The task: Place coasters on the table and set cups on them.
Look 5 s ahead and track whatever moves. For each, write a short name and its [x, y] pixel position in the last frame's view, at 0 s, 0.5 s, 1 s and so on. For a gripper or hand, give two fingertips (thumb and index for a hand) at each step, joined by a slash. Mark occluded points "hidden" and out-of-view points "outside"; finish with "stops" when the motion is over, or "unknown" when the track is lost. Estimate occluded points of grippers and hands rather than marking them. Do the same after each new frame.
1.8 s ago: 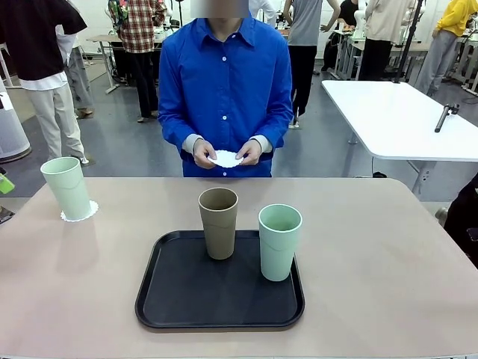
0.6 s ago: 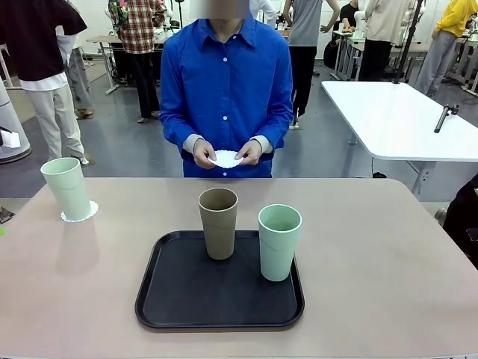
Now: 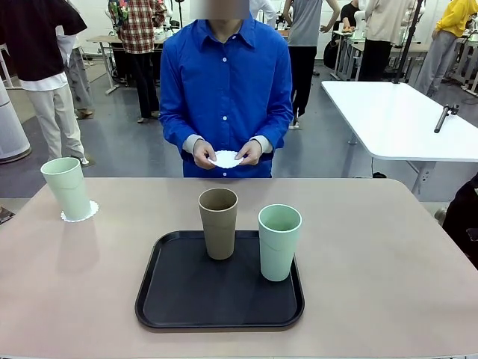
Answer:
white scalloped coaster: [227, 159] [227, 159] [227, 158] [230, 158] [285, 169] [322, 187] [352, 206] [364, 213] stops
white scalloped coaster: [223, 159] [224, 159] [224, 159] [226, 159] [223, 156] [220, 155] [219, 156] [216, 155] [211, 154] [213, 153] [218, 153]
hand on the left: [216, 160]/[214, 165] [216, 160]/[215, 165] [217, 159]/[216, 164] [217, 159]/[218, 164] [213, 155]/[219, 160] [211, 154]/[217, 160] [210, 155]/[215, 160] [207, 154]/[211, 160] [202, 153]/[206, 159] [206, 153]/[208, 158] [212, 153]/[212, 159]
hand on the right: [235, 159]/[239, 163] [235, 159]/[239, 163] [236, 158]/[238, 163] [239, 158]/[239, 163] [293, 165]/[296, 171] [306, 171]/[310, 177] [306, 175]/[310, 183] [277, 170]/[279, 177] [227, 157]/[226, 163] [221, 155]/[219, 159] [225, 154]/[226, 159]

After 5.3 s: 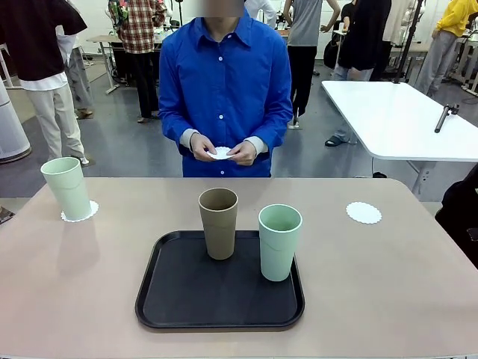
robot's right gripper: [471, 234]/outside [446, 205]/[451, 174] [415, 173]/[419, 172] [373, 174]/[369, 196] [351, 200]/[346, 223] [354, 191]/[350, 215] [348, 181]/[357, 206] [333, 188]/[343, 211] [323, 213]/[335, 238] [324, 213]/[336, 238] [319, 215]/[333, 241]

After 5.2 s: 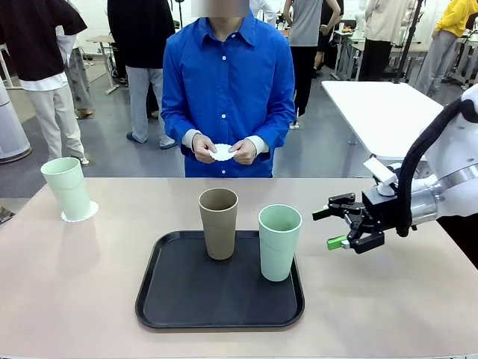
mint green cup: [279, 242] [279, 242] [279, 242] [279, 242] [279, 242] [279, 242] [276, 243] [273, 243] [270, 241] [277, 232] [318, 172]
robot's right gripper: [313, 218]/[326, 244] [298, 222]/[311, 247] [292, 224]/[305, 249] [287, 228]/[300, 252] [280, 231]/[295, 255] [274, 233]/[288, 257] [265, 238]/[280, 262] [257, 243]/[273, 267] [258, 256]/[263, 263] [261, 240]/[275, 261] [298, 186]/[309, 204]

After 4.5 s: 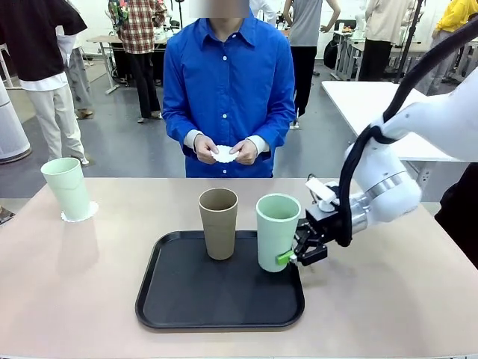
mint green cup: [277, 232] [318, 172] [338, 163] [357, 154] [380, 149] [383, 149] [385, 148] [386, 150] [379, 162] [375, 172] [373, 181]
robot's right gripper: [261, 240]/[275, 261] [298, 186]/[309, 204] [308, 172]/[317, 189] [322, 167]/[329, 183] [371, 161]/[373, 171] [378, 156]/[379, 165] [379, 157]/[380, 166] [371, 162]/[374, 174] [367, 169]/[370, 183] [362, 181]/[366, 193] [362, 189]/[367, 200]

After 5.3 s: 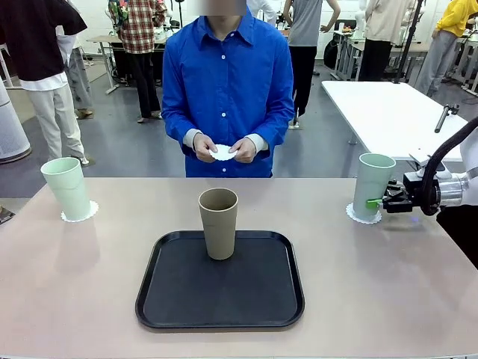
robot's right gripper: [361, 192]/[366, 204] [358, 194]/[364, 206] [358, 194]/[364, 206] [358, 196]/[365, 208] [360, 196]/[367, 210] [359, 196]/[367, 211] [360, 196]/[368, 210] [365, 195]/[374, 209] [369, 197]/[378, 211] [380, 199]/[392, 213] [413, 190]/[413, 200]

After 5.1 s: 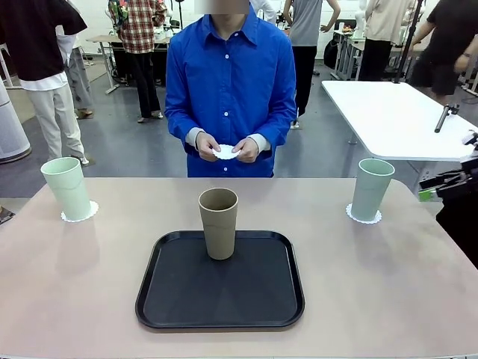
robot's right gripper: [423, 187]/[421, 196] [454, 186]/[447, 193] [438, 168]/[422, 175] [442, 163]/[417, 173] [446, 163]/[421, 173] [445, 163]/[420, 173] [445, 163]/[420, 173] [467, 178]/[446, 172] [473, 181]/outside outside outside

